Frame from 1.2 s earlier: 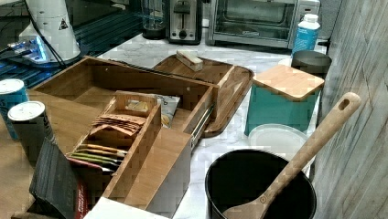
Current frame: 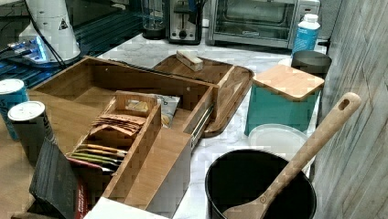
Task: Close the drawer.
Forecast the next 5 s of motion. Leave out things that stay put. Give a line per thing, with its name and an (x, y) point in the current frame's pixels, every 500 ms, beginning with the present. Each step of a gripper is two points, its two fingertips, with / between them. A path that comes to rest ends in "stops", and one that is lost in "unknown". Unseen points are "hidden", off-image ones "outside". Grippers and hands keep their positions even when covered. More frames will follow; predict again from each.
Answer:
wooden drawer with black handle: (132, 100) (132, 100) (132, 100) (132, 100) (132, 100) (132, 100) (124, 107) (114, 115) (105, 123) (93, 133) (80, 144)
black robot gripper: outside (205, 30)/(202, 28) (200, 53)/(196, 51) (197, 69)/(193, 67) (195, 79)/(192, 77) (181, 78)/(178, 76) (172, 83)/(169, 81) (164, 89)/(161, 88) (157, 96)/(153, 94) (147, 103)/(143, 101) (136, 110)/(132, 108)

